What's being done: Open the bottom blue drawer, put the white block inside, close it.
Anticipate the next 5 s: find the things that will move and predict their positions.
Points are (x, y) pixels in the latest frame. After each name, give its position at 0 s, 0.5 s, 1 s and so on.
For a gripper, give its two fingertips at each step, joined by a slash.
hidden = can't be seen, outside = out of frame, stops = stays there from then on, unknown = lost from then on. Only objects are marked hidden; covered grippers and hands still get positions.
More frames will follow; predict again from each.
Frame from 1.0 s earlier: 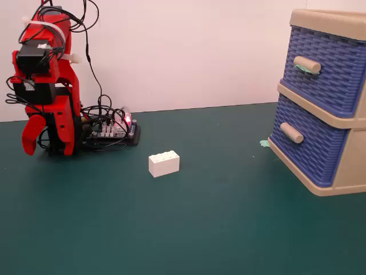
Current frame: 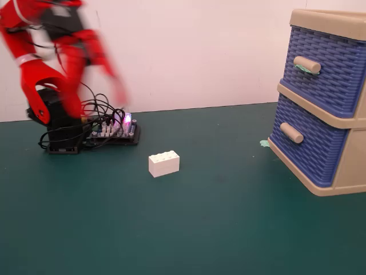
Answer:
white block: (164, 164) (164, 164) (164, 164) (164, 164) (164, 164) (164, 164) (152, 163) (152, 163) (152, 163) (152, 160) (152, 150)
blue drawer: (333, 136) (333, 136) (333, 136) (333, 136) (333, 136) (314, 137) (285, 140) stops
red robot gripper: (123, 104)/(76, 116) (244, 116)/(225, 146) (274, 116)/(266, 146) (288, 116)/(287, 143) (294, 124)/(292, 143) (276, 127)/(272, 144) (241, 125)/(232, 146) (181, 75)/(152, 98) (154, 139)/(129, 130) (160, 157)/(135, 145) (159, 155)/(137, 144)

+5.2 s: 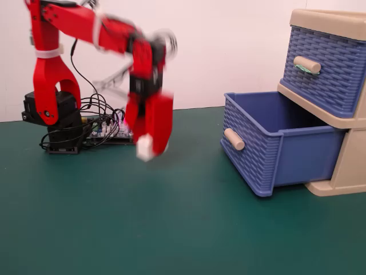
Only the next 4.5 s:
white block: (152, 147) (245, 68) hidden hidden hidden hidden hidden hidden hidden hidden
blue drawer: (284, 141) (284, 141) (284, 141) (284, 141) (296, 139) (326, 137) (333, 136) stops
red robot gripper: (159, 154)/(137, 143) (260, 70)/(239, 82) (246, 89)/(217, 98) (232, 108)/(195, 115) (253, 130)/(219, 139) (289, 129)/(261, 147) (203, 32)/(164, 58) (84, 128)/(39, 133) (69, 155)/(29, 156) (71, 155)/(33, 156)

